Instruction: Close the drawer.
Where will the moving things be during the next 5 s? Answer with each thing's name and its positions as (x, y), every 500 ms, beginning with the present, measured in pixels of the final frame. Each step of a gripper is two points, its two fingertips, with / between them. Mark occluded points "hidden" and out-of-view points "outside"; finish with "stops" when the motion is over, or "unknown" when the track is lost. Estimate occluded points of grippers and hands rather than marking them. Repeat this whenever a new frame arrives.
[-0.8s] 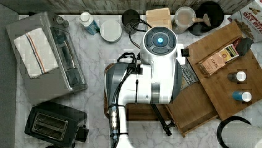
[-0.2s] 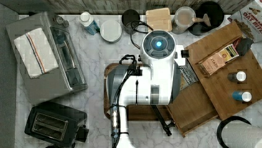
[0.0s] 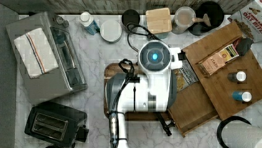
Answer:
wooden drawer with black handle: (184, 93) (184, 93) (184, 93) (184, 93) (184, 93) (185, 93) (187, 92) (190, 90) (199, 84) (207, 79) (215, 74)
gripper: (154, 66)/(150, 64) (141, 81)/(138, 81) (131, 92)/(128, 93) (139, 106)/(136, 107) (140, 103)/(137, 104) (147, 108)/(144, 110) (153, 106)/(150, 108) (157, 103)/(155, 105) (169, 95)/(167, 97) (179, 83)/(176, 86) (182, 79)/(180, 81)

